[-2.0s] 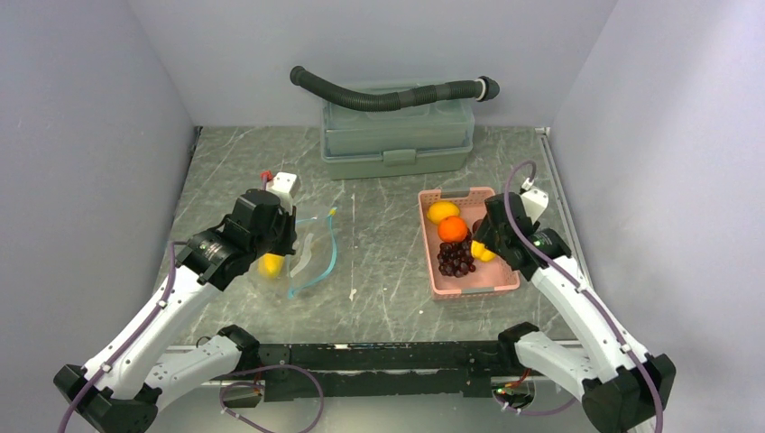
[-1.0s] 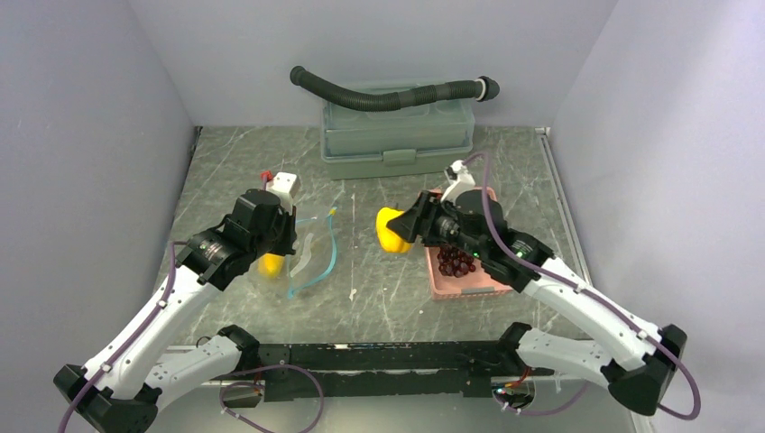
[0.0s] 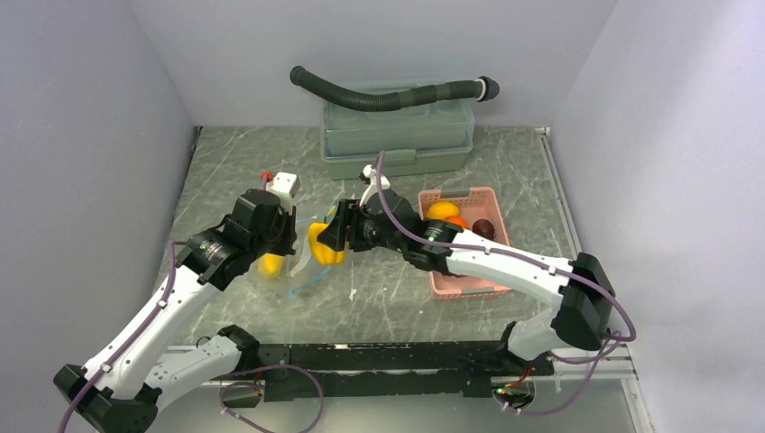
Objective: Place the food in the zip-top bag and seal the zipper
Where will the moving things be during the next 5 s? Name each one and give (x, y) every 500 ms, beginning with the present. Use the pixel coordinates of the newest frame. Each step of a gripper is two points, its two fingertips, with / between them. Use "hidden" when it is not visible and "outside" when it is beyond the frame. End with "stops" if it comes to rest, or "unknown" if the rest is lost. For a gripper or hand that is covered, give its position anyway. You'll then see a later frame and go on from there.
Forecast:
yellow bell pepper: (326, 243) (315, 245) (306, 240) (305, 237) (286, 253) (281, 260) stops
robot's right gripper: (321, 237)/(340, 235) (306, 239)/(325, 238) (298, 229)/(317, 232) (296, 225)/(318, 229) (294, 225)/(318, 230) (305, 235)/(329, 237) (346, 228)/(372, 227) (403, 221)/(434, 220) (435, 213)/(471, 216) (437, 217)/(472, 220) (435, 225)/(468, 227)

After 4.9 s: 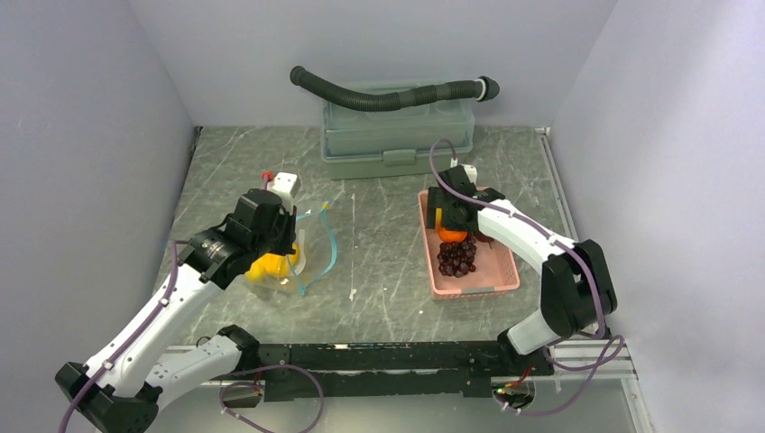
orange: (453, 230) (453, 230) (448, 229) (424, 224) (398, 221) (358, 235) (332, 240) (313, 245) (310, 254) (303, 261) (300, 263)
robot's right gripper: (435, 224)/(469, 227) (437, 228)/(467, 230) (440, 224)/(469, 226) (433, 208)/(462, 211) (385, 223)/(412, 216) (346, 241)/(369, 228) (313, 248)/(336, 236) (300, 247)/(324, 237) (296, 245)/(323, 235) (297, 243)/(326, 233) (312, 245)/(340, 237)

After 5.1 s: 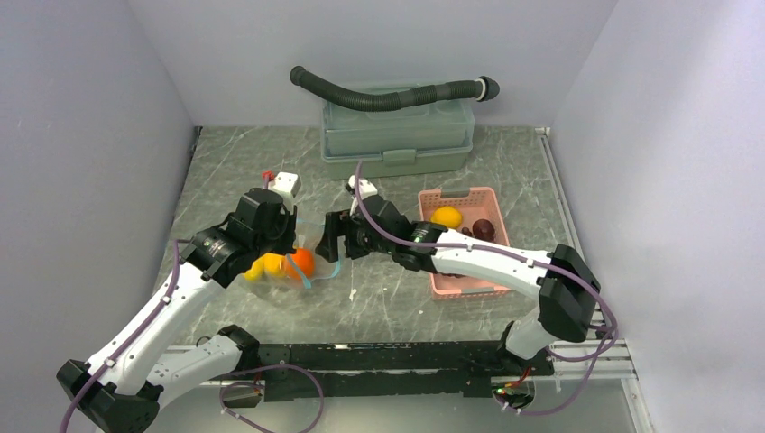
yellow bell pepper: (277, 261) (277, 261) (277, 261) (282, 258) (291, 253) (316, 250) (327, 249) (331, 244) (337, 240) (342, 241) (326, 242)
orange: (300, 263) (300, 263) (300, 263) (302, 261) (306, 259) (319, 260) (325, 272) (324, 274) (328, 268) (335, 270) (334, 257)
oblong yellow fruit: (253, 268) (253, 268) (253, 268) (259, 267) (269, 265) (303, 267) (311, 269) (314, 269) (329, 265) (340, 263) (315, 277)
clear zip-top bag with blue zipper: (293, 252) (292, 253) (292, 254) (295, 252) (301, 250) (319, 244) (326, 254) (329, 257) (335, 249) (339, 250) (330, 247)
robot's left gripper: (295, 235)/(295, 235) (295, 235)/(295, 235) (295, 235)/(295, 235) (295, 236)/(295, 236) (294, 235)/(294, 235) (301, 233)/(301, 233) (313, 241)/(313, 241) (319, 252)/(319, 252) (313, 227)/(313, 227) (319, 231)/(319, 231) (310, 233)/(310, 233)
robot's right gripper: (317, 250)/(344, 243) (323, 259)/(346, 256) (324, 265)/(341, 264) (329, 266)/(332, 266) (336, 256)/(336, 256) (346, 243)/(346, 243) (350, 240)/(350, 240) (355, 257)/(355, 257) (361, 228)/(361, 228) (365, 243)/(365, 243) (360, 242)/(361, 242)

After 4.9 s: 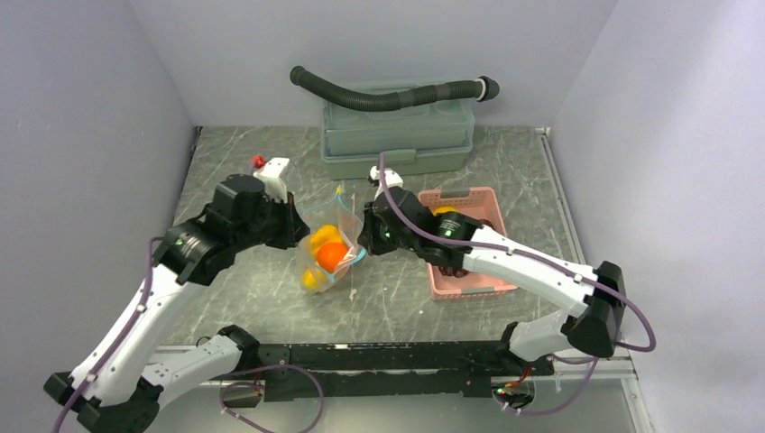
yellow bell pepper: (326, 242) (323, 248) (316, 249) (309, 249) (300, 248) stops
orange: (333, 257) (335, 260) (328, 260) (323, 261) (317, 262) stops
oblong yellow fruit: (316, 276) (313, 280) (306, 281) (300, 280) (286, 276) stops
clear zip-top bag with blue zipper: (330, 246) (326, 251) (322, 252) (317, 254) (310, 256) stops
robot's right gripper: (361, 239)/(361, 239) (357, 244)/(357, 244) (354, 246)/(355, 246) (351, 252)/(351, 252) (347, 260)/(347, 260) (354, 254)/(357, 254) (361, 246)/(376, 243) (394, 221)/(419, 220) (424, 205)/(457, 211) (438, 205)/(469, 220) (439, 209)/(467, 225)

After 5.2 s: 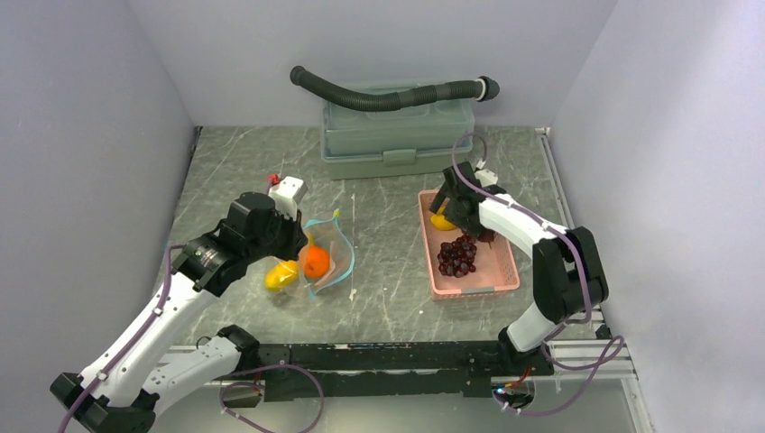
yellow lemon: (446, 218) (446, 218) (447, 214) (448, 209) (446, 206) (411, 218) (377, 230) (348, 240) (328, 249) (322, 255) (313, 262)
robot's right gripper: (438, 212)/(466, 228) (435, 206)/(461, 223) (437, 209)/(458, 224) (439, 208)/(460, 222) (442, 195)/(463, 210) (413, 199)/(436, 207) (368, 224)/(390, 221) (332, 245)/(354, 234) (317, 254)/(340, 241) (310, 260)/(334, 248) (304, 264)/(327, 252)

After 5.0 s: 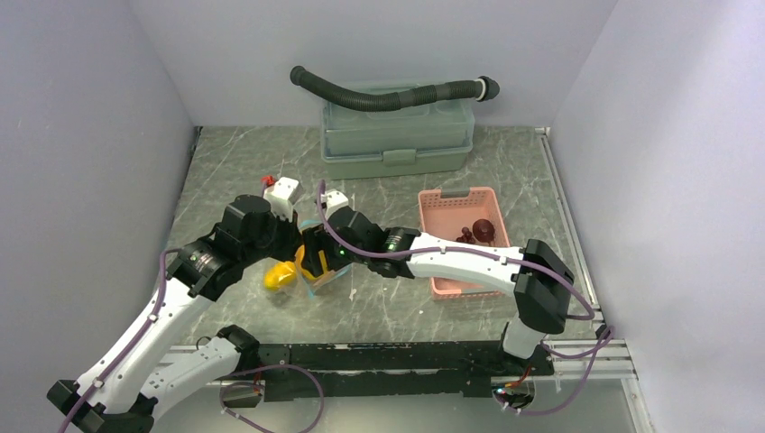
robot's right gripper: (304, 264)/(327, 252) (299, 260)/(328, 247) (312, 246)/(342, 233) (351, 236)/(385, 225) (407, 217)/(443, 215) (442, 235)/(477, 239) (446, 249)/(479, 255) (443, 254)/(474, 262) (449, 255)/(466, 259) (458, 254)/(459, 255) (463, 243)/(465, 244)

